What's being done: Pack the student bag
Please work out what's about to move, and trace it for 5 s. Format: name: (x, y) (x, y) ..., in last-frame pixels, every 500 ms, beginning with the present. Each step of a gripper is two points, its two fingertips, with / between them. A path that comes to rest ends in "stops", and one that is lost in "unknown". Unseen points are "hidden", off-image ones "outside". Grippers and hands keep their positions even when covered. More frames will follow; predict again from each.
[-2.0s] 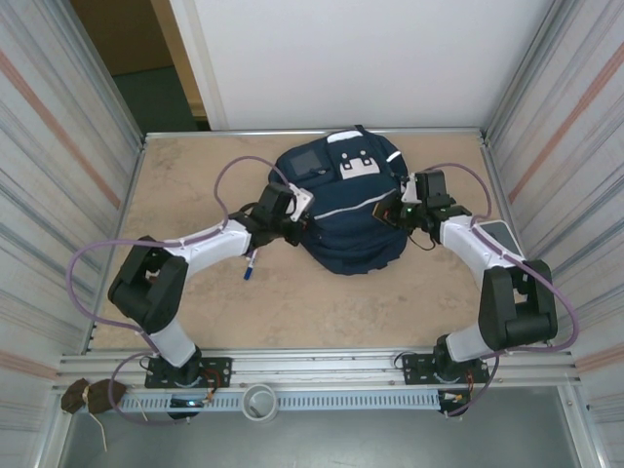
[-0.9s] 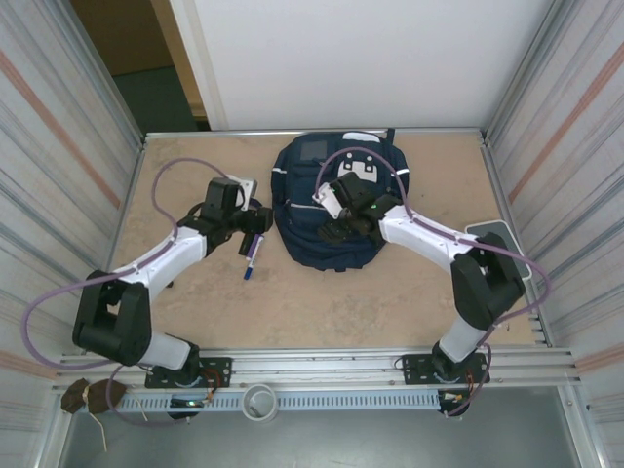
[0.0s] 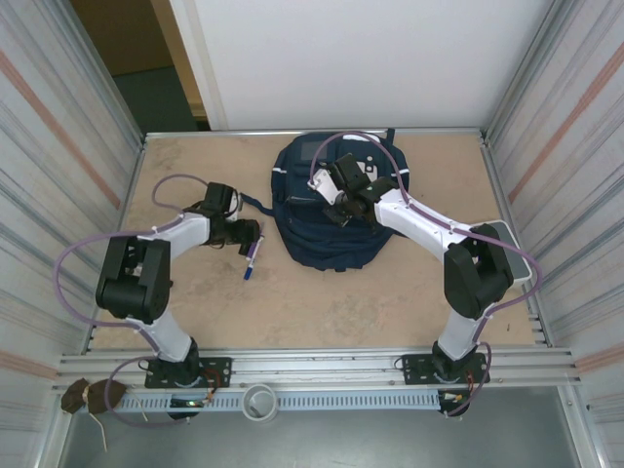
black highlighter with orange cap: (248, 238) (247, 238) (239, 238) (277, 207) (317, 199) (326, 201) (326, 202) (329, 203) (331, 202) (333, 202) (339, 203)
white marker with blue cap: (253, 257) (255, 257) (255, 257) (255, 257) (255, 257) (254, 257) (254, 257) (257, 256) (264, 253) (270, 250) (308, 313)
purple pen: (254, 241) (255, 241) (255, 241) (255, 241) (255, 241) (255, 241) (255, 241) (255, 241) hidden hidden (230, 242)
robot's left gripper: (231, 236)/(255, 234) (234, 236)/(253, 234) (234, 235)/(242, 234) (266, 201)/(273, 199) (315, 191)/(321, 187) (298, 201)/(317, 195) (239, 247)/(261, 244) (249, 263)/(265, 263) (253, 268)/(259, 269) (270, 263)/(273, 264) (290, 234)/(291, 235)
robot's right gripper: (333, 207)/(334, 206) (333, 207)/(334, 206) (334, 203)/(335, 202) (336, 179)/(337, 178) (326, 168)/(327, 168) (329, 169)/(330, 169) (333, 174)/(334, 173) (337, 176)/(338, 176) stops

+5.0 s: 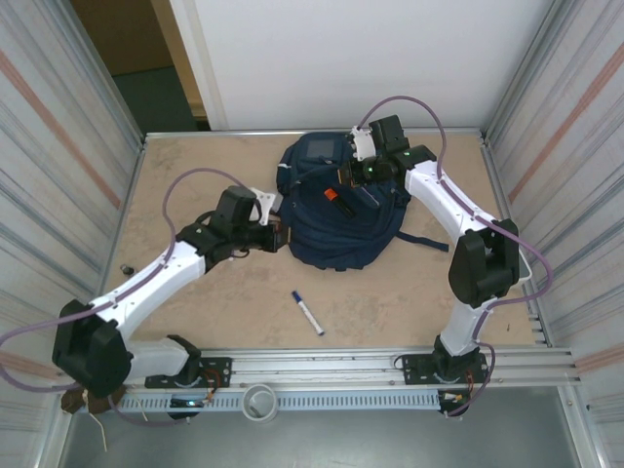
white marker with blue cap: (308, 313) (302, 328) (295, 340) (295, 340) (304, 334) (280, 309) (306, 237) (349, 197) (337, 180) stops
robot's left gripper: (290, 235)/(290, 235) (300, 265)/(314, 273) (268, 327)/(294, 334) (279, 333)/(300, 337) (294, 316)/(305, 319) (282, 291)/(285, 292) (317, 214)/(320, 216) (353, 200)/(353, 204) (340, 191)/(342, 211) (212, 213)/(238, 215) (221, 240)/(238, 238)
robot's right gripper: (342, 176)/(343, 175) (345, 174)/(346, 174) (345, 179)/(346, 179) (346, 179)/(347, 179) (349, 180)/(350, 180) (351, 179)/(352, 179) (351, 169)/(352, 169) stops

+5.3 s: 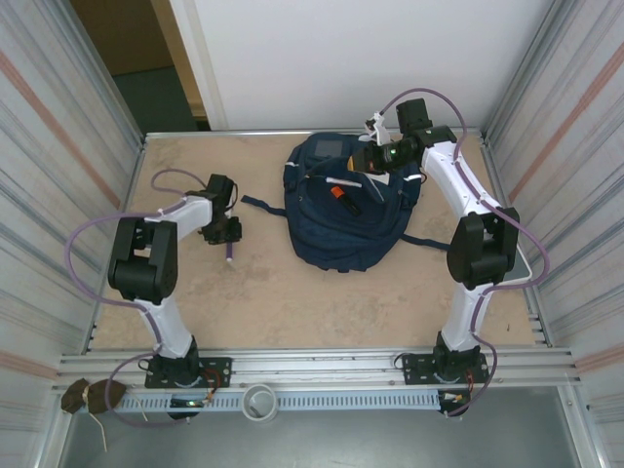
navy blue backpack: (350, 202) (350, 202) (350, 202) (350, 202) (350, 202) (350, 202) (350, 202) (349, 201) (340, 208) (322, 218) (315, 221)
purple pen: (230, 242) (255, 215) (314, 196) (332, 202) (340, 200) hidden hidden hidden hidden hidden hidden
robot's left gripper: (227, 240)/(234, 239) (254, 202)/(257, 203) (322, 200)/(323, 204) (318, 203)/(319, 206) (341, 199)/(340, 202) (342, 187)/(341, 207) (272, 176)/(296, 194) (293, 174)/(313, 175) (309, 229)/(324, 230) (326, 259)/(344, 267) (306, 233)/(316, 259)
robot's right gripper: (350, 166)/(351, 166) (350, 167)/(351, 167) (351, 164)/(351, 165) (351, 166)/(351, 167) (349, 162)/(350, 163) (349, 161)/(350, 162) (360, 192)/(370, 194) (383, 182)/(397, 191) (371, 184)/(382, 190) (313, 167)/(326, 169) (348, 164)/(364, 166)

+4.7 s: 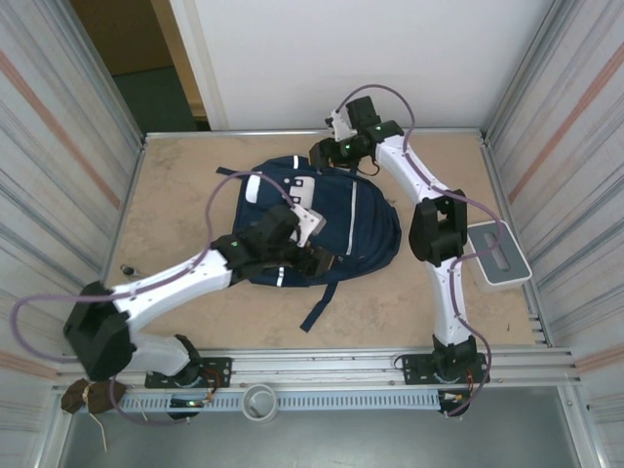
navy blue backpack: (315, 221) (315, 221) (315, 221) (315, 221) (315, 221) (315, 221) (315, 221) (310, 221) (304, 221) stops
robot's left gripper: (311, 245)/(330, 259) (316, 234)/(317, 261) (330, 238)/(323, 260) (330, 247)/(329, 254) (328, 244)/(328, 247) (326, 239)/(326, 241) (326, 239)/(326, 241) (323, 237)/(323, 239) (311, 235)/(312, 241) (333, 231)/(334, 251) (336, 241)/(336, 243)
robot's right gripper: (311, 161)/(325, 162) (368, 182)/(384, 185) (385, 216)/(401, 220) (384, 220)/(400, 223) (361, 239)/(376, 236) (341, 260)/(353, 253) (334, 253)/(343, 248) (341, 249)/(341, 249) (359, 246)/(359, 246) (355, 250)/(355, 250) (352, 249)/(352, 248)

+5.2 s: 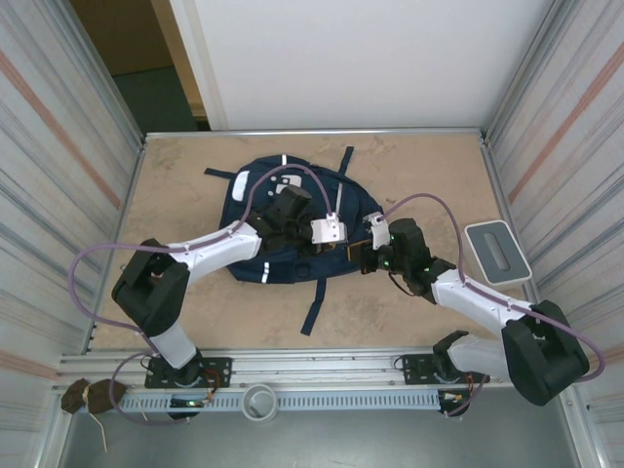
navy blue backpack: (301, 220) (299, 220) (295, 220) (292, 221) (288, 222) (283, 223) (279, 224) (277, 224) (275, 225) stops
robot's left gripper: (335, 240)/(335, 242) (333, 240)/(333, 242) (323, 239)/(323, 241) (317, 244)/(317, 246) (315, 245)/(316, 247) (295, 243)/(298, 256) (309, 241)/(315, 265) (307, 248)/(308, 250) (287, 241)/(292, 257) (315, 235)/(322, 253) (300, 252)/(301, 254)
robot's right gripper: (348, 248)/(351, 247) (346, 247)/(348, 246) (348, 240)/(348, 240) (345, 245)/(348, 243) (340, 246)/(342, 245) (331, 253)/(331, 252) (327, 256)/(327, 256) (333, 247)/(333, 247) (337, 236)/(337, 236) (337, 237)/(337, 237) (344, 240)/(345, 240)

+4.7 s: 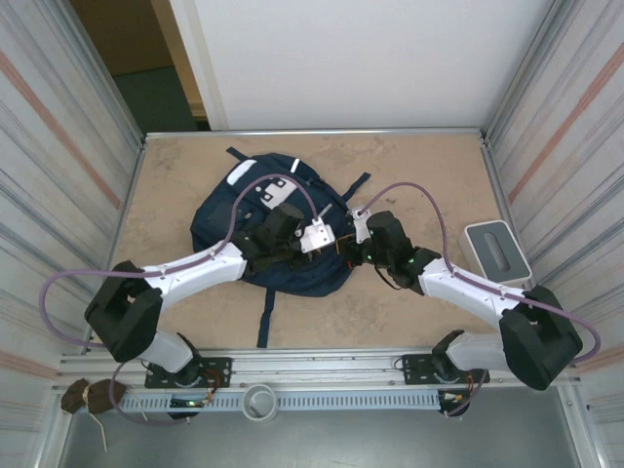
navy blue backpack: (274, 225) (276, 233) (276, 233) (276, 235) (276, 240) (275, 244) (286, 241) (297, 239) (301, 234) stops
robot's left gripper: (315, 243)/(317, 248) (287, 249)/(289, 254) (305, 236)/(311, 260) (316, 245)/(316, 247) (300, 249)/(300, 252) (301, 256)/(301, 258) (304, 260)/(304, 262) (299, 254)/(299, 257) (301, 254)/(301, 257) (296, 226)/(306, 249) (197, 200)/(234, 207)
robot's right gripper: (339, 241)/(339, 241) (346, 237)/(346, 236) (343, 237)/(343, 237) (344, 237)/(345, 237) (336, 230)/(336, 230) (344, 222)/(352, 220) (343, 206)/(351, 208) (367, 218)/(367, 218) (367, 210)/(369, 210) (381, 200)/(402, 201) (413, 190)/(454, 192)

